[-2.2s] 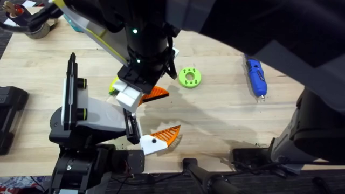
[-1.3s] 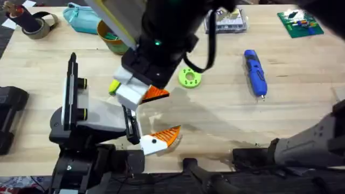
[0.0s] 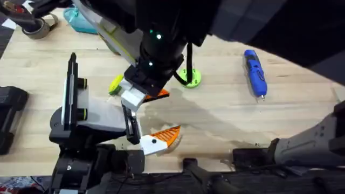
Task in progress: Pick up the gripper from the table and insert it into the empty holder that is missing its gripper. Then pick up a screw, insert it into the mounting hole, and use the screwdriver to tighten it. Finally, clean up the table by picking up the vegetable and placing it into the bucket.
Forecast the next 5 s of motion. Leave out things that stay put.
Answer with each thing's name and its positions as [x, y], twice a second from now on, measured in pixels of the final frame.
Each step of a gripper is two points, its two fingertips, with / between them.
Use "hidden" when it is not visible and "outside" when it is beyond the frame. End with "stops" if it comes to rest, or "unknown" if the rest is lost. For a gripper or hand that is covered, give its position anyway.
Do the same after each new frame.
robot's right gripper: [139, 100]/[157, 77] [140, 98]/[155, 81] [140, 98]/[153, 82] [140, 98]/[151, 85] [141, 97]/[149, 88] [143, 96]/[149, 89] [143, 97]/[148, 91] [145, 94]/[145, 94] [142, 92]/[142, 92] stops

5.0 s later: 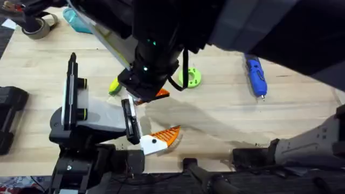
robot's right gripper: [142, 91]/[142, 91] [142, 91]/[142, 91] [142, 91]/[142, 91] [143, 91]/[143, 91] [143, 91]/[143, 91] [142, 91]/[142, 91] [141, 91]/[141, 91] [137, 87]/[137, 87] [140, 88]/[140, 88] [140, 90]/[140, 90] [142, 91]/[142, 91]

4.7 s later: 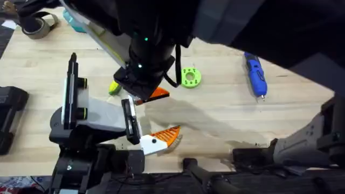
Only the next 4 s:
robot's right gripper: [141, 91]/[141, 91] [142, 91]/[142, 91] [143, 90]/[143, 90] [142, 92]/[142, 92] [142, 93]/[142, 93] [137, 99]/[146, 89] [133, 99]/[154, 74] [134, 87]/[157, 60] [152, 91]/[173, 65]

